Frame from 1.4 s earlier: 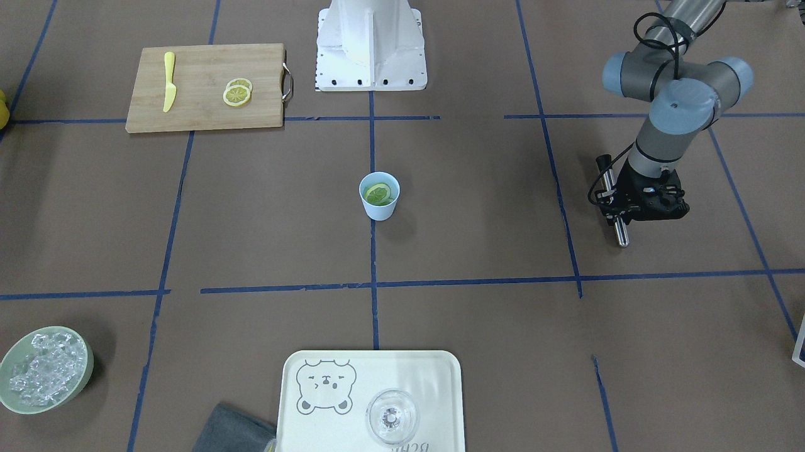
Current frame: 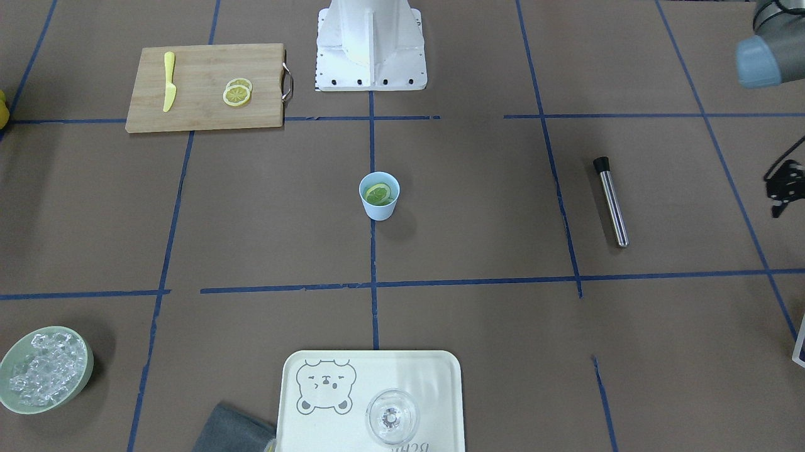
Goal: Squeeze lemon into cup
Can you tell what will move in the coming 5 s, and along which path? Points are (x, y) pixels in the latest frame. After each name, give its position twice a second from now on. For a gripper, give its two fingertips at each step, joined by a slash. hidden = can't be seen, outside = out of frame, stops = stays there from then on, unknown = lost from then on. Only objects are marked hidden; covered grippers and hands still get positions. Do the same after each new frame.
robot's left gripper: outside/(777, 214) outside outside stops

